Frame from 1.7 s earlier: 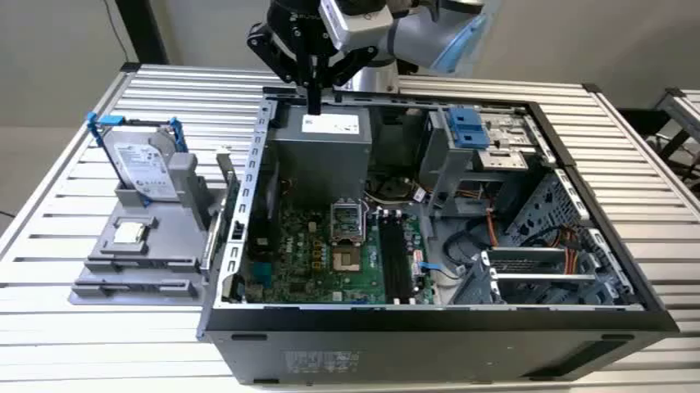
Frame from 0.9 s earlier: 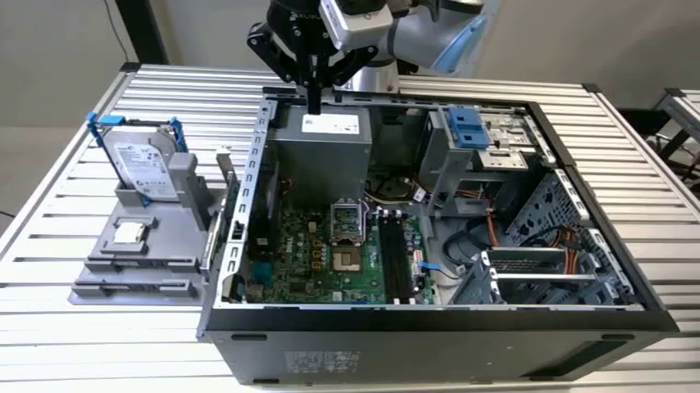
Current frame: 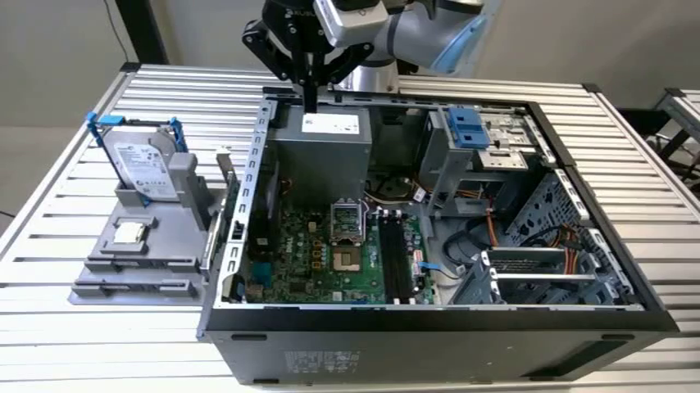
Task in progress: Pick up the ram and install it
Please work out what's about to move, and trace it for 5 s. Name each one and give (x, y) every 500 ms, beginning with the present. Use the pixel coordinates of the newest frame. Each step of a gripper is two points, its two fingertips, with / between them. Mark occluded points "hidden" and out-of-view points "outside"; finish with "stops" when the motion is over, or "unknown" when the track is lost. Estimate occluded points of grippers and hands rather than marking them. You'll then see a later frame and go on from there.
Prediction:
gripper: (313, 108)/(313, 108) (304, 107)/(304, 107) (294, 106)/(294, 106) (283, 106)/(283, 106) (270, 105)/(270, 105) (257, 105)/(257, 105) (243, 104)/(243, 104) (230, 104)/(230, 104) (216, 103)/(216, 103) (203, 103)/(203, 103) (189, 103)/(189, 103)

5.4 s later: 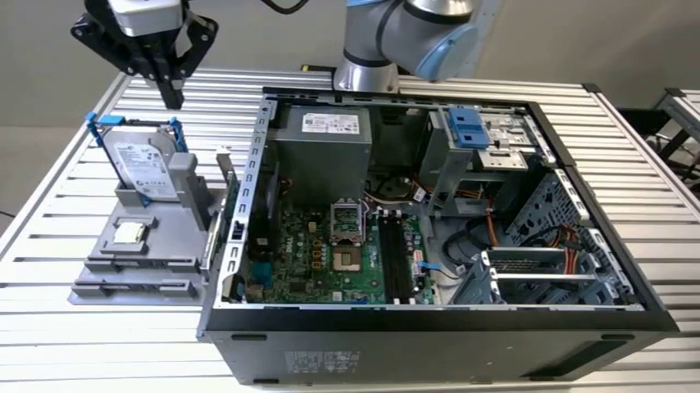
gripper: (177, 102)/(177, 102) (163, 102)/(163, 102) (148, 101)/(148, 101) (133, 101)/(133, 101) (113, 100)/(113, 100) (94, 99)/(94, 99) (86, 99)/(86, 99) (86, 99)/(86, 99) (83, 103)/(83, 103) (79, 109)/(79, 109) (74, 117)/(74, 117)

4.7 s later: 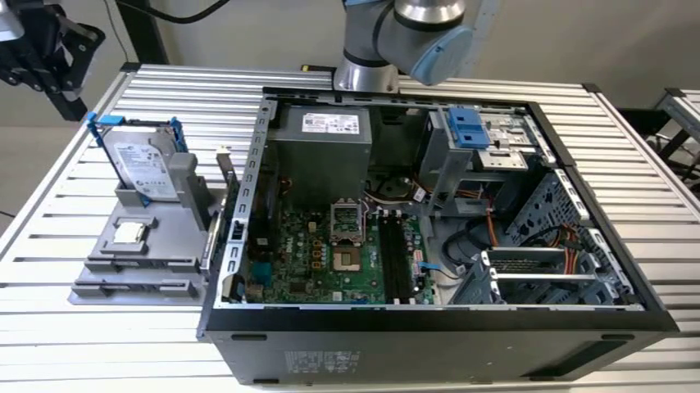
gripper: (77, 112)/(77, 112) (72, 121)/(72, 121) (66, 128)/(66, 128) (61, 137)/(61, 137) (56, 144)/(56, 144) (49, 154)/(49, 154) (43, 163)/(43, 163) (41, 166)/(41, 166) stops

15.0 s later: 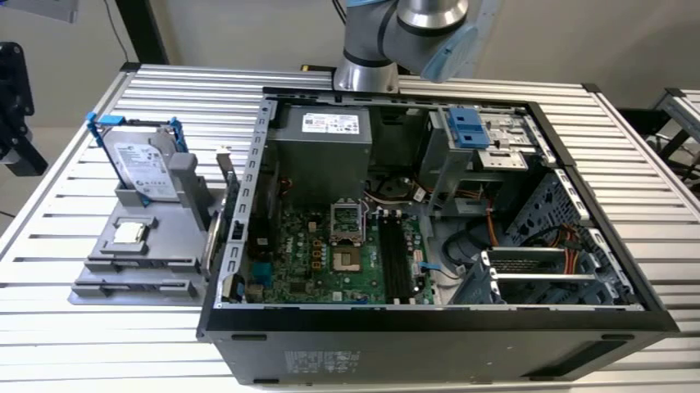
gripper: (34, 167)/(34, 167) (34, 165)/(32, 169) (44, 125)/(2, 196) (44, 126)/(2, 196) (44, 126)/(2, 196) (46, 128)/(4, 198) (50, 133)/(8, 203) (53, 138)/(12, 208) stops

